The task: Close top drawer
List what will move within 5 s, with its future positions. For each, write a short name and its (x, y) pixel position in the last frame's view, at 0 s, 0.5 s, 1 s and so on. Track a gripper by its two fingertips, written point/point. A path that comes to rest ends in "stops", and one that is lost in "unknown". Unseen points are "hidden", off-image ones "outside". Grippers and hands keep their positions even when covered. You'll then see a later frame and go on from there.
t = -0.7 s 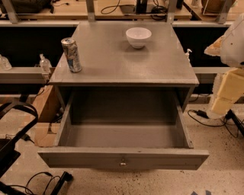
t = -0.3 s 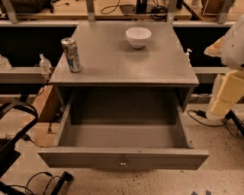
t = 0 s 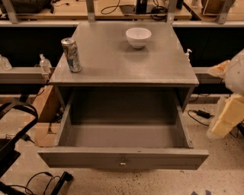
grey wooden drawer: (124, 127) (124, 127) (124, 127) (124, 127) (124, 127) (124, 127) (124, 127) (124, 126) (124, 121) (124, 116) (124, 112)
robot gripper with yellow fingers: (209, 72)/(212, 136) (206, 101)/(204, 165) (204, 120)/(198, 185) (199, 130)/(193, 192) (187, 147)/(185, 181) (179, 164)/(179, 171) (169, 166)/(169, 171) (155, 166)/(156, 171) (151, 156)/(151, 161) (147, 145)/(146, 149) (143, 140)/(142, 143)

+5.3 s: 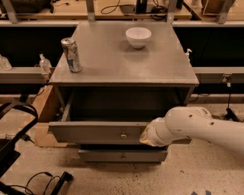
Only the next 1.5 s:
grey wooden drawer: (124, 110) (124, 105) stops
robot gripper with yellow fingers: (141, 137)/(140, 141) (140, 133)/(140, 137) stops

